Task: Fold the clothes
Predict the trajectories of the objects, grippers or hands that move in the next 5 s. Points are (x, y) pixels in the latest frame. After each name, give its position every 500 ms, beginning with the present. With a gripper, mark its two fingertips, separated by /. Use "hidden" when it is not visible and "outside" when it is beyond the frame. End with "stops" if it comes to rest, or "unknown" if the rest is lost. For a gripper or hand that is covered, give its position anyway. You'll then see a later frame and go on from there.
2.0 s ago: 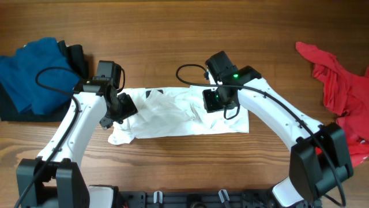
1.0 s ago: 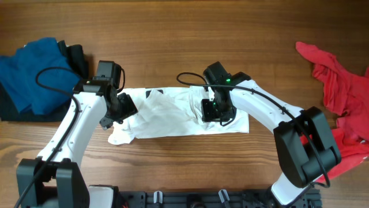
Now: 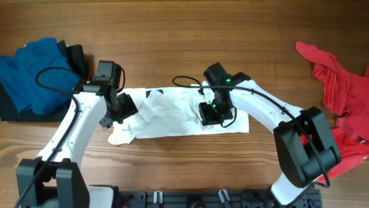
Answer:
white T-shirt with black lettering: (182, 113) (182, 113) (182, 113) (182, 113) (182, 113) (182, 113) (182, 113) (179, 113) (161, 108) (164, 107) (176, 108)
robot's left gripper: (111, 121)/(130, 111) (111, 121)/(130, 111) (111, 121)/(130, 111) (108, 122)/(130, 111) (96, 113)/(120, 102) (108, 113)/(129, 107) (125, 116)/(134, 113) (129, 111)/(130, 111) (101, 94)/(101, 94) (135, 93)/(135, 93) (175, 94)/(175, 94)
robot's right gripper: (204, 123)/(204, 123) (199, 131)/(199, 131) (193, 128)/(198, 125) (210, 114)/(218, 113) (237, 99)/(253, 100) (237, 101)/(254, 102) stops

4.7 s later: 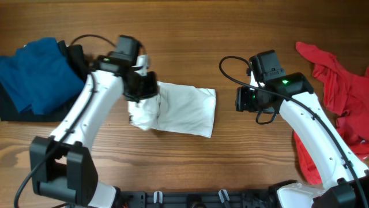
white T-shirt with black lettering: (172, 107) (178, 109) (184, 111) (185, 111) (185, 110) (185, 110) (185, 108) (186, 108) (189, 109) (189, 111) (187, 113)
robot's left gripper: (156, 93)/(156, 93) (181, 95)/(181, 95) (197, 97)/(198, 97) (203, 100)/(204, 100) (201, 100)/(213, 102) (162, 88)/(175, 87) (140, 91)/(153, 87) (151, 101)/(165, 98) (154, 105)/(165, 103) (155, 106)/(163, 105) (149, 111)/(159, 109)
robot's right gripper: (237, 103)/(254, 104) (238, 104)/(255, 105) (238, 104)/(255, 106) (238, 105)/(255, 106) (238, 105)/(255, 107) (224, 99)/(240, 98) (188, 98)/(203, 94) (200, 94)/(202, 94) (209, 96)/(210, 96) (220, 98)/(225, 99) (210, 102)/(216, 102)

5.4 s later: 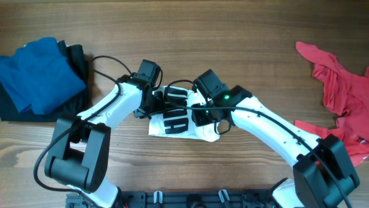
white T-shirt with black lettering: (186, 114) (186, 115) (187, 116) (184, 129) (182, 131) (181, 132) (178, 134) (183, 127) (184, 127) (184, 127) (191, 131)
robot's left gripper: (149, 111)/(159, 109) (149, 111)/(159, 109) (151, 115)/(157, 113) (141, 141)/(152, 137) (137, 122)/(153, 117) (140, 118)/(149, 116) (139, 136)/(140, 136) (150, 139)/(151, 139) (146, 104)/(165, 100) (161, 103)/(180, 102) (183, 112)/(189, 113)
robot's right gripper: (193, 118)/(202, 116) (206, 125)/(206, 125) (218, 122)/(218, 122) (224, 125)/(227, 125) (220, 123)/(222, 124) (207, 134)/(209, 134) (205, 141)/(207, 141) (215, 114)/(217, 114) (223, 108)/(230, 108) (228, 107)/(237, 107) (229, 108)/(237, 107)

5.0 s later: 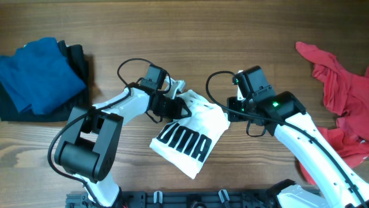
white T-shirt with black lettering: (191, 132) (179, 110) (145, 81) (80, 64) (48, 66) (47, 70) (47, 71) (43, 72) (33, 75) (39, 75) (39, 74)
robot's left gripper: (183, 112)/(188, 112) (178, 95)/(178, 95) (149, 71)/(149, 71) (59, 52)/(59, 52) (21, 56)/(21, 56) outside/(11, 58) outside/(15, 40) (21, 71)/(37, 51) (15, 88)/(26, 67) (14, 64)/(25, 46) (112, 63)/(135, 55)
robot's right gripper: (229, 108)/(238, 108) (230, 109)/(239, 108) (231, 109)/(240, 109) (231, 110)/(240, 109) (231, 110)/(240, 110) (231, 110)/(240, 109) (231, 110)/(240, 110) (230, 110)/(240, 109) (231, 111)/(241, 111) (223, 110)/(247, 109) (210, 97)/(237, 96)

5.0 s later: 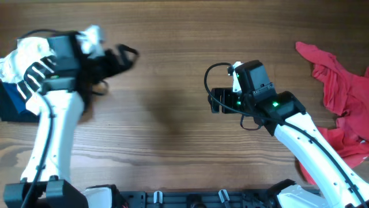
robot's left gripper: (118, 65)/(141, 58) (131, 101)/(158, 100) (101, 105)/(136, 106) (93, 116)/(129, 116) (93, 116)/(129, 116) (93, 116)/(129, 116) (93, 116)/(129, 116) (93, 116)/(129, 116) (93, 116)/(129, 116) (93, 116)/(129, 116) (87, 124)/(123, 122)
robot's right gripper: (210, 96)/(237, 95) (241, 96)/(270, 100) (267, 109)/(300, 111) (268, 124)/(300, 126) (268, 124)/(300, 126) (271, 123)/(303, 123) (266, 106)/(298, 104) (253, 111)/(285, 104) stops

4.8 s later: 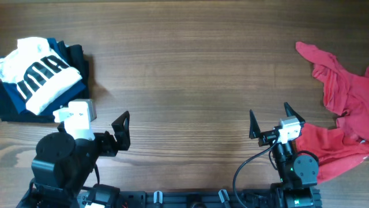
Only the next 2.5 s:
robot's left gripper: (93, 116)/(129, 116) (82, 134)/(116, 128) (89, 116)/(119, 112) (94, 114)/(123, 111) stops

